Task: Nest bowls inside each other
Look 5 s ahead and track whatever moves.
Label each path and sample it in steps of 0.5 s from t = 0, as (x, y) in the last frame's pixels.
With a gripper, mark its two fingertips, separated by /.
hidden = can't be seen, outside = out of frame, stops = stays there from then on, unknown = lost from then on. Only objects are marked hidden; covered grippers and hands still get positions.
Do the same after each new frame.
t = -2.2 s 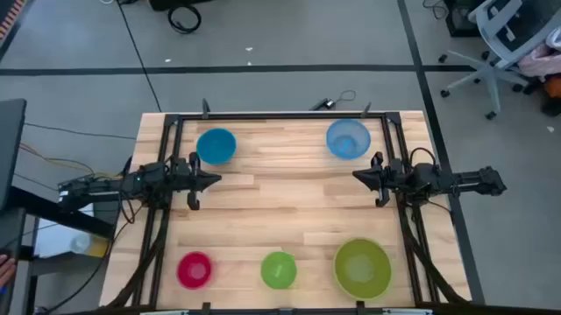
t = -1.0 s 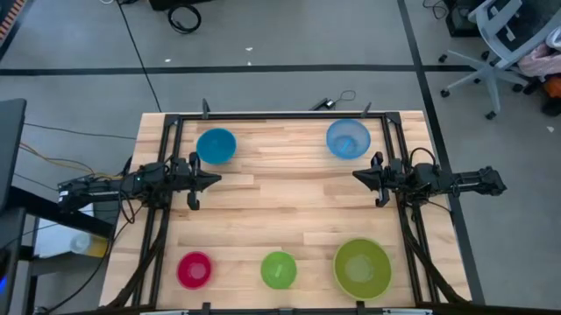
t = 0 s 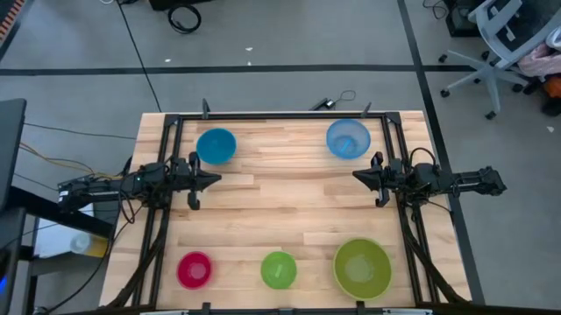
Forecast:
translucent light blue bowl: (348, 139) (348, 139) (348, 139) (348, 139) (348, 139) (348, 139) (350, 140) (354, 141) (351, 146) (341, 160) (336, 184)
robot's left gripper: (221, 178)/(221, 178) (221, 177)/(221, 177) (218, 164)/(218, 164) (210, 155)/(210, 155) (215, 161)/(215, 162) (218, 167)/(221, 174) (216, 158)/(221, 164) (218, 161)/(224, 166) (220, 159)/(226, 164) (224, 160)/(229, 162) (243, 167)/(245, 170)
robot's right gripper: (353, 174)/(353, 173) (353, 173)/(353, 172) (354, 172)/(354, 171) (367, 142)/(367, 142) (353, 140)/(353, 140) (332, 144)/(334, 144) (330, 154)/(338, 149) (334, 157)/(339, 153) (336, 160)/(336, 160) (328, 175)/(328, 175) (326, 211)/(326, 210)

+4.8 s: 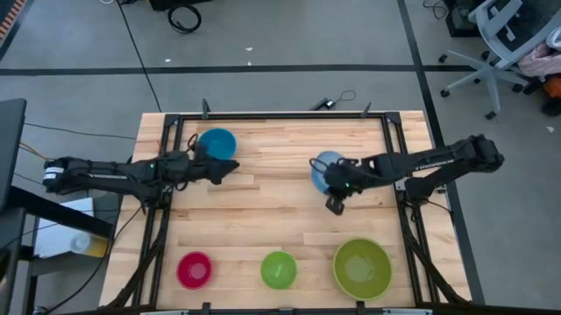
translucent light blue bowl: (332, 172) (343, 200) (359, 238) (364, 261) (363, 263) stops
opaque blue bowl: (216, 146) (216, 146) (216, 146) (216, 146) (216, 146) (216, 146) (216, 146) (223, 145) (229, 144) (235, 143) (252, 150)
robot's left gripper: (238, 162)/(240, 164) (246, 178)/(248, 182) (246, 189)/(247, 195) (245, 193)/(247, 199) (242, 202)/(244, 207) (233, 182)/(238, 187) (196, 144)/(204, 146) (191, 140)/(199, 141) (199, 146)/(204, 147) (224, 139)/(224, 139) (242, 141)/(242, 141)
robot's right gripper: (324, 195)/(324, 194) (335, 226)/(335, 226) (347, 265)/(348, 265) (352, 282)/(355, 278) (338, 266)/(346, 259) (324, 242)/(332, 235) (296, 231)/(302, 223) (305, 215)/(310, 207) (308, 196)/(314, 188) (305, 159)/(311, 151) (286, 140)/(292, 133)

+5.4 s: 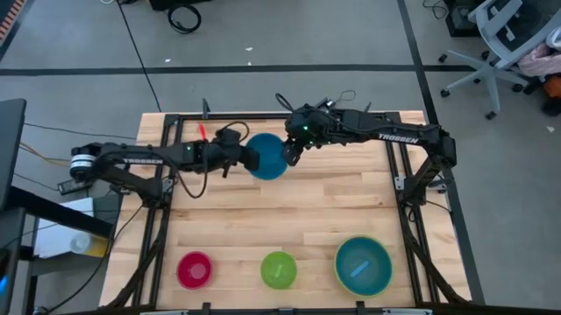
opaque blue bowl: (266, 157) (284, 176) (302, 195) (322, 214) (352, 253) (364, 275) (365, 273) (364, 268) stops
small green bowl: (279, 270) (279, 270) (279, 270) (279, 270) (279, 270) (279, 270) (279, 270) (279, 270) (278, 270) (274, 268) (277, 259)
robot's left gripper: (253, 147)/(253, 148) (260, 156)/(260, 156) (263, 170)/(268, 175) (261, 179)/(266, 188) (261, 187)/(266, 195) (264, 188)/(268, 197) (267, 208)/(271, 218) (273, 236)/(275, 246) (271, 252)/(272, 261) (271, 252)/(272, 257) (275, 247)/(275, 247)
robot's right gripper: (282, 145)/(288, 138) (286, 158)/(291, 152) (301, 169)/(302, 168) (328, 194)/(328, 192) (355, 239)/(355, 237) (370, 258)/(370, 257) (369, 249)/(374, 242) (362, 229)/(368, 223) (354, 243)/(360, 238) (358, 257)/(365, 251) (365, 245)/(372, 239)

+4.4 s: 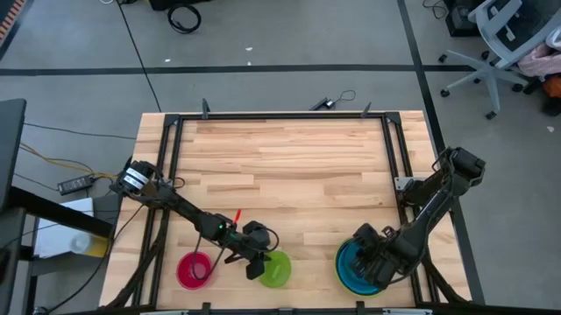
small green bowl: (273, 270) (275, 263) (285, 242) (294, 221) (299, 217) (302, 216) (320, 222) (355, 253) (364, 264) stops
robot's left gripper: (271, 252)/(271, 258) (275, 247)/(275, 247) (290, 227)/(290, 227) (295, 199)/(295, 199) (298, 197)/(298, 197) (299, 196)/(299, 196) (292, 192)/(294, 197) (244, 202)/(247, 211) (246, 212)/(248, 222) (230, 229)/(231, 238) (195, 245)/(198, 254)
robot's right gripper: (359, 255)/(365, 250) (366, 244)/(372, 238) (338, 237)/(345, 232) (315, 210)/(322, 204) (308, 205)/(314, 199) (312, 206)/(314, 204) (325, 208)/(326, 208) (363, 239)/(363, 239) (366, 253)/(368, 250) (353, 250)/(359, 243) (348, 246)/(354, 240)

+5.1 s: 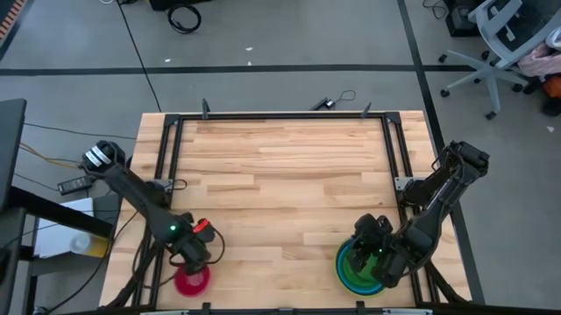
small pink bowl: (192, 278) (192, 277) (191, 268) (231, 242) (256, 227) (281, 213) (295, 213) (329, 243) (361, 268) (362, 265) (363, 262)
robot's left gripper: (197, 244)/(199, 253) (188, 257)/(188, 266) (192, 256)/(193, 260) (228, 229)/(228, 229) (259, 197)/(259, 198) (283, 191)/(283, 192) (286, 195)/(286, 197) (269, 197)/(272, 208) (265, 189)/(268, 200) (266, 187)/(270, 198) (265, 181)/(269, 192)
robot's right gripper: (347, 244)/(353, 238) (344, 248)/(350, 242) (341, 244)/(347, 238) (311, 232)/(316, 227) (290, 207)/(296, 201) (296, 201)/(301, 195) (303, 201)/(305, 200) (334, 234)/(335, 233) (370, 255)/(370, 254) (365, 258)/(369, 252) (364, 252)/(370, 243)

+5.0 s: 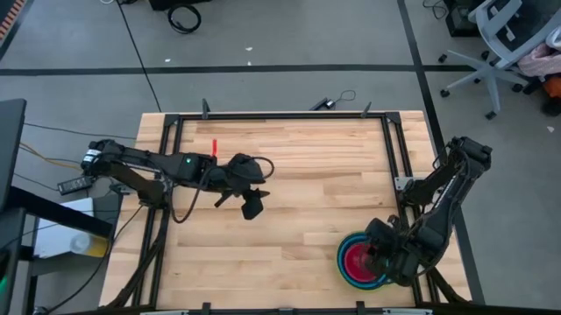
robot's left gripper: (265, 181)/(269, 192) (270, 151)/(273, 162) (279, 138)/(280, 141) (261, 160)/(261, 160) (244, 178)/(244, 178) (222, 175)/(222, 175) (220, 180)/(220, 180) (223, 183)/(223, 183) (223, 182)/(223, 182) (222, 181)/(222, 181) (222, 178)/(222, 178)
robot's right gripper: (364, 252)/(370, 243) (339, 215)/(343, 207) (310, 182)/(310, 181) (319, 164)/(319, 164) (319, 178)/(319, 178) (343, 178)/(343, 178) (346, 184)/(346, 184) (349, 186)/(349, 186) (354, 184)/(354, 184) (353, 186)/(353, 186) (352, 188)/(352, 188)

